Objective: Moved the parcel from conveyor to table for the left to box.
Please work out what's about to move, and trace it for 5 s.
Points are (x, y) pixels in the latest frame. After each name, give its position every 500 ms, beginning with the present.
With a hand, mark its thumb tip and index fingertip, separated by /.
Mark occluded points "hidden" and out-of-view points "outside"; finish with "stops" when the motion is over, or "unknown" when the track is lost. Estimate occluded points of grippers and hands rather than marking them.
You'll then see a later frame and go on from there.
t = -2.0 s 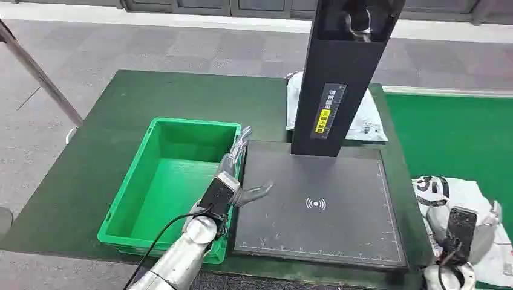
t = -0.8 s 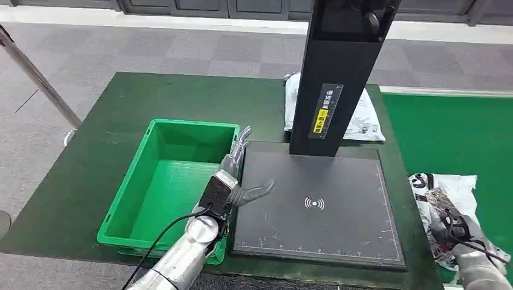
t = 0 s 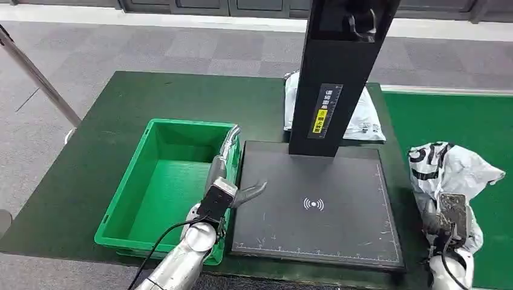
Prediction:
green plastic bin: (171, 189) (171, 189) (171, 189) (171, 189) (170, 189) (168, 188) (167, 188) (160, 183) (151, 176) stops
white printed mailer parcel: (449, 192) (383, 164) (304, 191) (286, 206) (284, 207) (286, 209) (283, 209) (256, 184) (223, 144) (212, 143) (157, 139)
white printed mailer parcel: hidden hidden hidden hidden (510, 213) (508, 217) (506, 223) (505, 225) (503, 228) (502, 230) (500, 232)
left robot hand: (266, 181)/(238, 127) (261, 176)/(231, 125) (263, 175)/(233, 124) (271, 179)/(245, 127) (286, 194)/(271, 148) (297, 211)/(296, 187) (294, 228)/(305, 212) (263, 210)/(269, 185) (220, 164)/(216, 128) (204, 162)/(193, 131) (138, 163)/(115, 151)
right robot hand: (429, 200)/(451, 187) (389, 181)/(414, 172) (315, 194)/(332, 179) (291, 207)/(310, 181) (302, 203)/(328, 166) (335, 190)/(366, 161) (358, 182)/(390, 158) (357, 188)/(389, 165) (358, 191)/(389, 169) stops

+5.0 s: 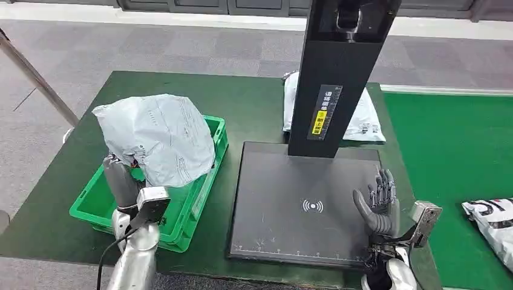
green plastic bin: (151, 176) (151, 176) (151, 176) (156, 173) (163, 168) (161, 167) stops
white printed mailer parcel: (157, 139) (100, 141) (128, 150) (173, 145) (198, 141) (196, 141) stops
white printed mailer parcel: (500, 232) (499, 234) (496, 236) (494, 237) (491, 239) (489, 238) (486, 238) (484, 237) (482, 236) (467, 232) (398, 215)
left robot hand: (138, 163)/(115, 151) (106, 168)/(78, 160) (127, 164)/(101, 151) (172, 156)/(150, 132) (208, 163)/(187, 128) (244, 185)/(226, 139) (281, 206)/(265, 151) (290, 212)/(277, 155) (293, 214)/(281, 158) (293, 213)/(280, 158) (282, 202)/(264, 149)
right robot hand: (355, 191)/(386, 169) (355, 191)/(385, 171) (355, 191)/(386, 172) (353, 190)/(383, 170) (359, 190)/(391, 171) (378, 195)/(418, 178) (398, 199)/(446, 185) (418, 209)/(458, 193) (439, 220)/(466, 203) (444, 226)/(462, 208) (390, 217)/(406, 194)

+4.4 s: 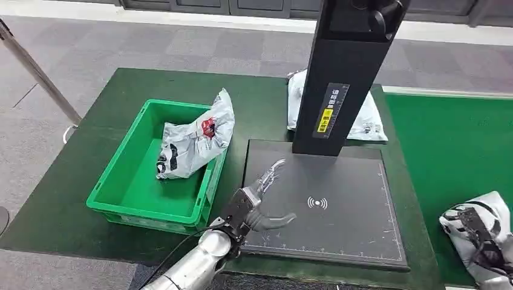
white printed mailer parcel: (481, 236) (411, 219) (342, 201) (310, 201) (308, 209) (313, 214) (308, 211) (257, 150) (222, 141) (193, 148) (164, 156)
left robot hand: (295, 215)/(284, 160) (284, 204)/(267, 151) (274, 193)/(251, 142) (270, 187)/(244, 133) (283, 198)/(266, 139) (294, 213)/(302, 183) (280, 215)/(289, 193) (227, 165)/(211, 141) (200, 154)/(179, 129) (182, 157)/(163, 130) (164, 160)/(147, 131)
right robot hand: (455, 228)/(473, 211) (401, 219)/(417, 197) (346, 210)/(361, 183) (317, 213)/(338, 175) (339, 210)/(363, 162) (392, 185)/(426, 154) (388, 181)/(433, 157) (385, 186)/(431, 167) stops

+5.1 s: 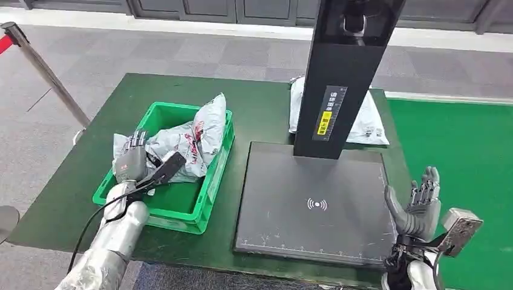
white printed mailer parcel: (159, 157) (157, 160) (154, 164) stops
left robot hand: (160, 160)/(143, 131) (193, 169)/(174, 133) (225, 177)/(204, 134) (258, 186)/(234, 135) (266, 182)/(242, 134) (274, 179)/(249, 132) (273, 178)/(250, 133) (269, 182)/(245, 137) (265, 184)/(240, 139) (260, 185)/(233, 138) (258, 180)/(229, 133)
right robot hand: (388, 187)/(432, 167) (379, 186)/(423, 165) (370, 185)/(413, 163) (361, 184)/(404, 161) (355, 181)/(397, 159) (348, 178)/(391, 157) (345, 174)/(387, 153) (339, 173)/(380, 153) (331, 176)/(372, 153) (329, 182)/(371, 159) (325, 184)/(369, 158)

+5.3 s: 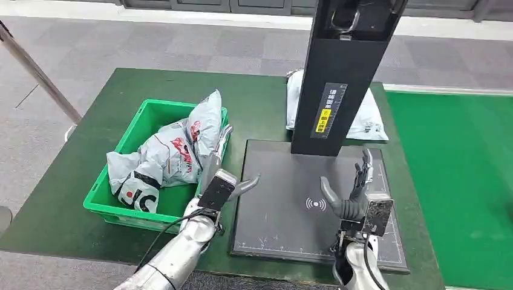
white printed mailer parcel: hidden hidden hidden (510, 218) (508, 222) (507, 224) (505, 227) (504, 229) (502, 231) (499, 233) (494, 232)
left robot hand: (260, 175)/(231, 127) (264, 182)/(236, 134) (268, 189)/(241, 141) (271, 194)/(245, 145) (272, 194)/(246, 144) (271, 194)/(246, 144) (270, 195)/(245, 146) (269, 195)/(243, 148) (267, 197)/(240, 149) stops
right robot hand: (322, 177)/(366, 149) (329, 182)/(373, 155) (336, 187)/(380, 162) (344, 187)/(389, 164) (352, 182)/(399, 162) (354, 182)/(400, 163) (356, 184)/(401, 166) (368, 187)/(415, 169) (413, 203)/(455, 182) (460, 226)/(488, 201) (470, 236)/(495, 216)

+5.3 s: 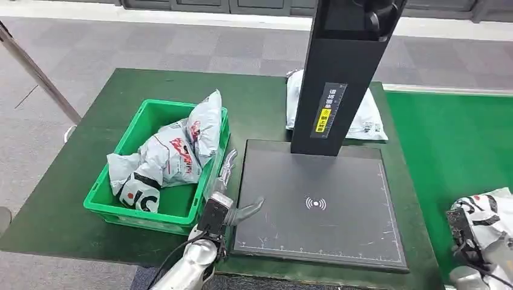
white printed mailer parcel: (491, 230) (486, 227) (476, 221) (430, 197) (345, 180) (296, 195) (287, 207) (285, 211) (293, 216) (297, 216) (295, 212)
left robot hand: (263, 198)/(236, 150) (262, 197)/(235, 149) (261, 194)/(233, 148) (256, 193)/(228, 146) (252, 187)/(220, 141) (254, 183)/(220, 135) (256, 183)/(223, 133) (262, 191)/(234, 139) (271, 207)/(268, 176) (273, 217)/(283, 196) (268, 217)/(275, 193)
right robot hand: (478, 247)/(500, 230) (474, 243)/(494, 228) (468, 236)/(490, 221) (420, 214)/(443, 199) (339, 213)/(358, 195) (293, 229)/(306, 210) (294, 229)/(303, 199) (335, 221)/(338, 172) (370, 196)/(357, 157) (391, 181)/(368, 148) (390, 181)/(367, 148)

